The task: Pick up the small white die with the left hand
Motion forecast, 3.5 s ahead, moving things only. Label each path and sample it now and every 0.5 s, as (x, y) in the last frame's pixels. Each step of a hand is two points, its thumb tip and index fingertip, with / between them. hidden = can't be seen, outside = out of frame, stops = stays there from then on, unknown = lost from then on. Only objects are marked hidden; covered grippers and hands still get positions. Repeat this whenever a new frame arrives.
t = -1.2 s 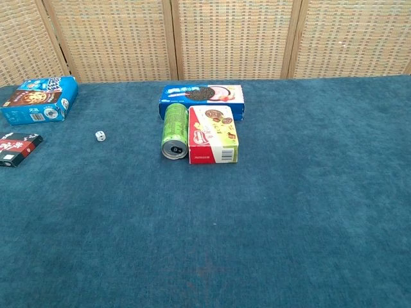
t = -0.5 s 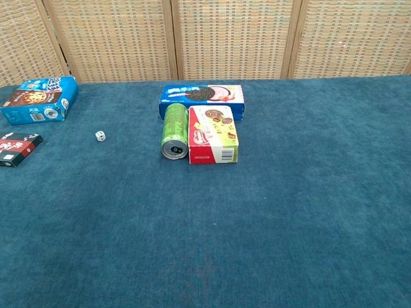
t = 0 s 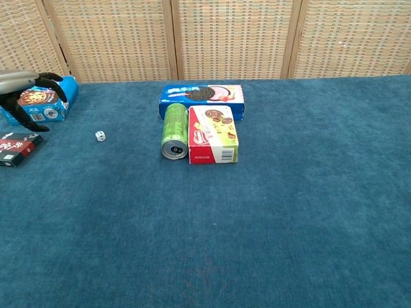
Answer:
small white die: (100, 136) (100, 136) (100, 136) (101, 136) (99, 134) (98, 114) (93, 56) (92, 73)
left robot hand: (48, 129)/(66, 101) (90, 136)/(101, 120) (102, 140)/(108, 130) (100, 141)/(105, 133) (100, 139)/(103, 131) (100, 120)/(102, 112) (93, 63)/(98, 52) (66, 17)/(77, 1)

